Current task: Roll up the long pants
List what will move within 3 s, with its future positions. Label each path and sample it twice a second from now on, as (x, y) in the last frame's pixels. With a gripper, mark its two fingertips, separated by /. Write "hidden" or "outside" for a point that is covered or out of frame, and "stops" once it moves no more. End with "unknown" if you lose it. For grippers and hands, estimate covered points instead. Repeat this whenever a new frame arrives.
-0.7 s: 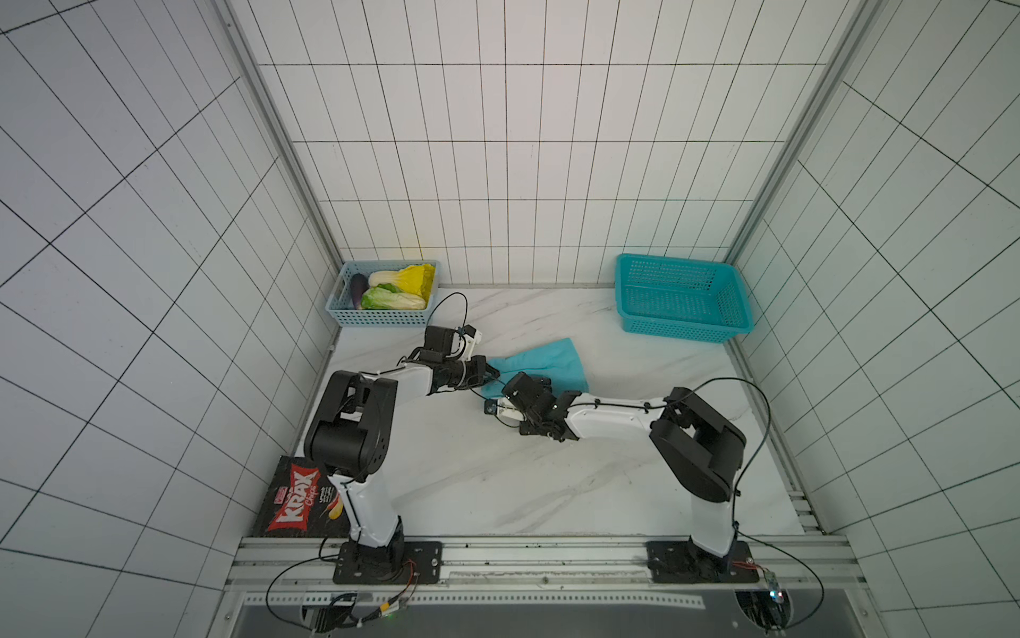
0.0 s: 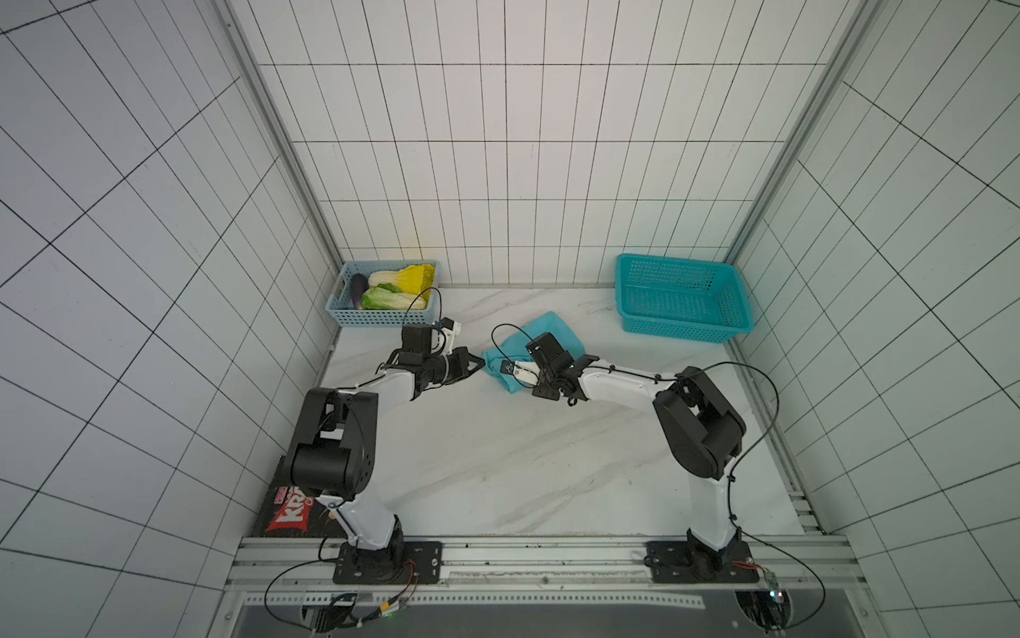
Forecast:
teal long pants: (535, 351) (566, 286) (605, 246) (651, 280) (669, 311) stops
robot's left gripper: (484, 363)/(484, 363) (470, 338)/(470, 338) (469, 338)/(469, 338) (466, 343)/(466, 343) (412, 331)/(427, 324) (375, 359)/(411, 352) (396, 371)/(432, 369)
robot's right gripper: (539, 376)/(540, 372) (581, 316)/(583, 313) (642, 241)/(645, 237) (669, 308)/(671, 304) (668, 295)/(707, 282) (679, 394)/(717, 400) (664, 376)/(702, 381)

